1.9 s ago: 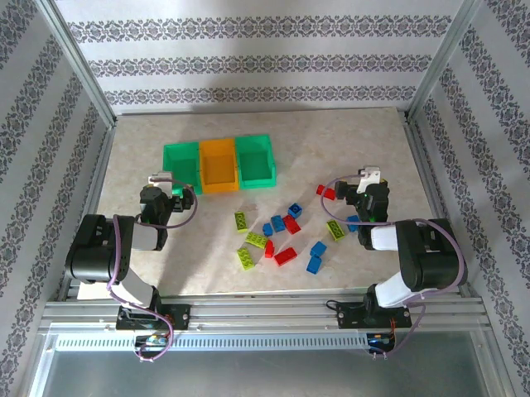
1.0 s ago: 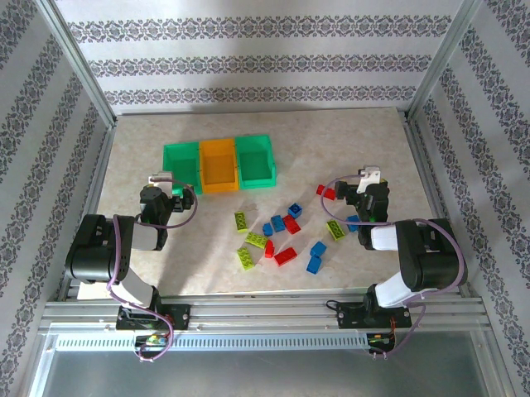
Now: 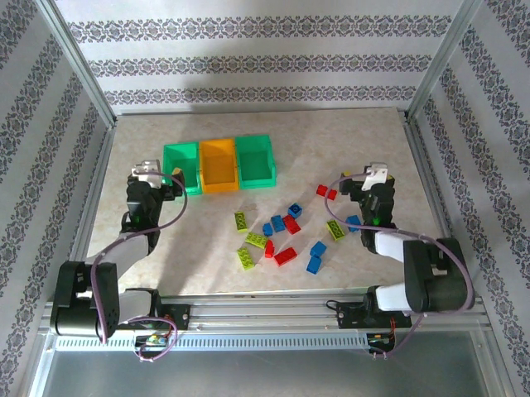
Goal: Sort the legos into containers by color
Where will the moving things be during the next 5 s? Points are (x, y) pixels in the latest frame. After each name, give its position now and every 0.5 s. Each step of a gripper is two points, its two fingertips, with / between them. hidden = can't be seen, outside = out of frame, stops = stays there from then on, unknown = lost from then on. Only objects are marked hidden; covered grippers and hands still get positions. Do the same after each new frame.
joined green and orange bins: (219, 165) (219, 165) (219, 165) (221, 165) (230, 165) (241, 168) (253, 171) (258, 172) stops
robot's left gripper: (145, 172)/(175, 170) (139, 154)/(169, 147) (150, 170)/(173, 164) (164, 175)/(176, 173) (177, 183)/(183, 182) (199, 188)/(203, 187) (203, 188)/(206, 188) (201, 189)/(210, 187) (194, 180)/(216, 175) (180, 178)/(208, 171) (164, 175)/(194, 168)
robot's right gripper: (349, 172)/(378, 175) (369, 169)/(399, 179) (365, 178)/(394, 191) (356, 183)/(385, 196) (339, 179)/(370, 189) (338, 194)/(368, 204) (340, 210)/(369, 222) (346, 217)/(370, 230) (347, 220)/(368, 231) (345, 222)/(362, 230) (349, 219)/(363, 226)

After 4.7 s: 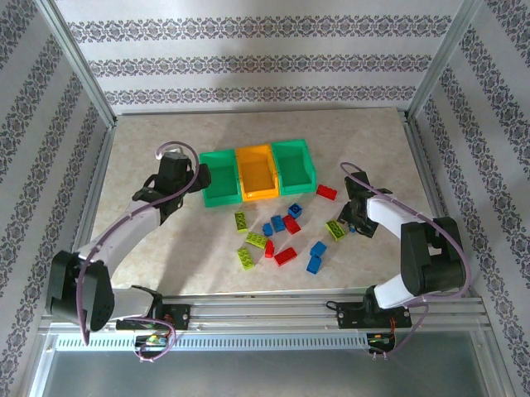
blue lego brick: (353, 225) hidden hidden hidden hidden (297, 173) (299, 172) hidden (300, 170) (300, 170) hidden
robot's left gripper: (173, 178)/(202, 171) (162, 176)/(192, 168) (161, 179)/(191, 171) (160, 180)/(190, 172) (158, 182)/(188, 174) (158, 182)/(189, 174) (159, 182)/(189, 174) (164, 183)/(194, 176) stops
robot's right gripper: (347, 221)/(364, 230) (349, 219)/(360, 225) (339, 210)/(346, 213) (296, 170)/(304, 171) (292, 166)/(299, 167) (291, 168)/(302, 168) (299, 169)/(314, 171) (295, 199)/(316, 202) (287, 206)/(308, 210) (292, 207)/(309, 212) (298, 212)/(311, 216)

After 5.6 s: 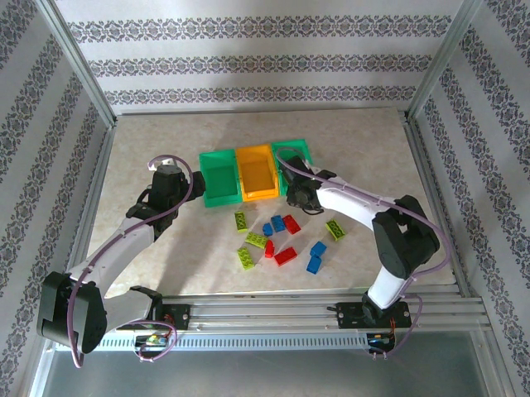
robot's left gripper: (167, 185)/(196, 177) (166, 185)/(196, 177) (166, 184)/(195, 177) (166, 184)/(195, 177) (166, 184)/(196, 176) (184, 187)/(214, 183) (217, 211)/(244, 213) (232, 217)/(253, 219) (232, 223)/(248, 225) (235, 223)/(244, 224) (233, 219)/(242, 220)
robot's right gripper: (297, 198)/(305, 200) (295, 172)/(303, 174) (292, 174)/(300, 175) (290, 173)/(301, 176) (289, 169)/(301, 172) (294, 168)/(309, 171) (310, 182)/(338, 191) (325, 186)/(354, 198) (330, 189)/(358, 202) stops

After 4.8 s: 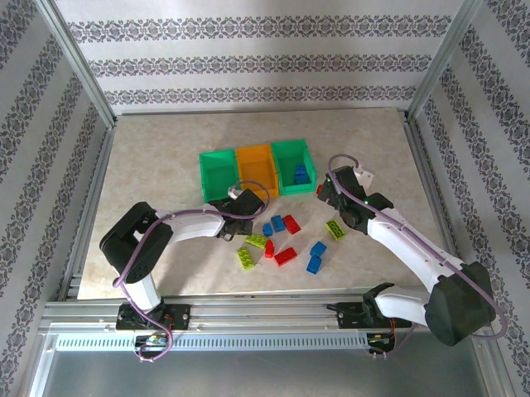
robot's left gripper: (234, 223)/(243, 224) (232, 211)/(240, 211) (227, 204)/(236, 205) (214, 184)/(223, 184) (212, 174)/(221, 174) (213, 178)/(223, 178) (210, 175)/(223, 174) (206, 206)/(235, 205) (221, 236)/(250, 244) (224, 247)/(251, 257) (225, 252)/(240, 257)

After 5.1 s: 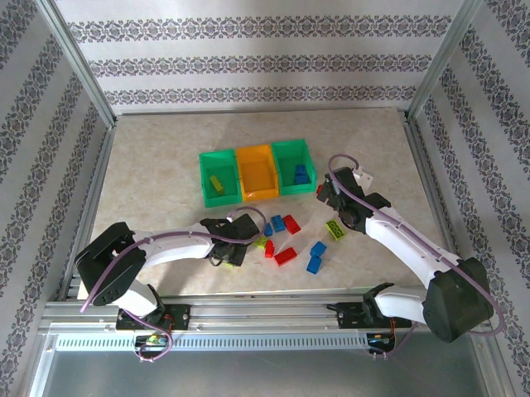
robot's left gripper: (226, 252)/(238, 257) (222, 241)/(231, 243) (209, 185)/(217, 185) (211, 164)/(219, 164) (211, 169)/(223, 169) (210, 171)/(226, 170) (199, 165)/(228, 163) (195, 167)/(224, 164) (193, 169)/(222, 165) stops
robot's right gripper: (330, 191)/(357, 205) (330, 191)/(357, 205) (332, 191)/(360, 201) (333, 198)/(354, 203) (330, 192)/(349, 196) (326, 189)/(343, 192) (322, 185)/(337, 188) (321, 189)/(332, 191) (318, 193)/(332, 196) (318, 196)/(332, 199) (318, 204)/(331, 206)

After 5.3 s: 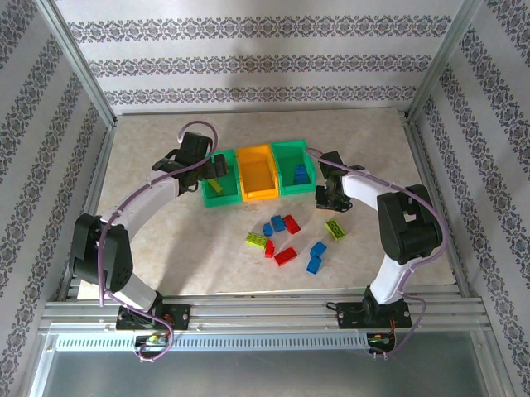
red lego brick: hidden (316, 176) hidden hidden hidden (254, 177) stops
robot's left gripper: (189, 170)/(218, 165) (184, 172)/(214, 166) (176, 173)/(206, 166) (174, 173)/(203, 165) (173, 174)/(202, 166) (171, 174)/(200, 165) (171, 177)/(199, 168) (174, 185)/(201, 176) stops
robot's right gripper: (323, 206)/(330, 207) (313, 186)/(320, 187) (269, 175)/(275, 175) (254, 177)/(261, 176) (253, 179)/(266, 177) (255, 171)/(270, 168) (282, 190)/(302, 189) (293, 217)/(311, 216) (285, 231)/(303, 229) (290, 230)/(305, 230) (287, 224)/(299, 223)

